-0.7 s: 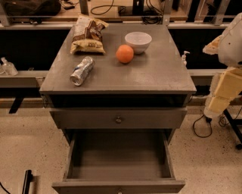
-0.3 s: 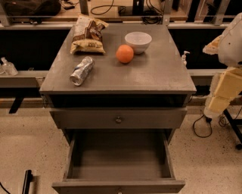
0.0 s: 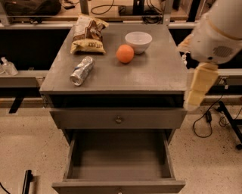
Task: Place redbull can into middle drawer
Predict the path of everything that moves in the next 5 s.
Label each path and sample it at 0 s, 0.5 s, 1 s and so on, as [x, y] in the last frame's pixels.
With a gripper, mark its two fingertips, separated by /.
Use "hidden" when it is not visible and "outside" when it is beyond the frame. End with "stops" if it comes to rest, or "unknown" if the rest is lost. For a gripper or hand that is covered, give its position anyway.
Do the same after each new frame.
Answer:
silver redbull can: [82, 71] [82, 71] [82, 71] [82, 71] [82, 71] [82, 71] [82, 71] [83, 71] [84, 72] [89, 72] [92, 73]
robot gripper with yellow fingers: [190, 109]/[178, 48] [139, 96]/[115, 43] [110, 92]/[76, 41] [112, 83]/[72, 38] [109, 69]/[66, 35] [106, 59]/[63, 37] [110, 62]/[68, 47] [105, 70]/[71, 59] [101, 79]/[74, 72] [98, 80]/[81, 72] [98, 82]/[84, 71]

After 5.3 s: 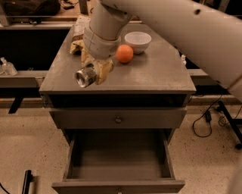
silver redbull can: [95, 73] [108, 91] [112, 98] [114, 109] [119, 131] [123, 143] [127, 141] [137, 148] [142, 153] [140, 155] [137, 156]
robot gripper with yellow fingers: [99, 83]/[86, 70] [109, 103]/[101, 87] [112, 110]/[105, 93] [113, 121]/[109, 105] [116, 142]/[114, 127] [120, 154]/[118, 139] [125, 150]/[123, 136] [133, 157]/[133, 143] [139, 160]/[139, 147] [136, 162]/[137, 150] [133, 163]/[134, 151]

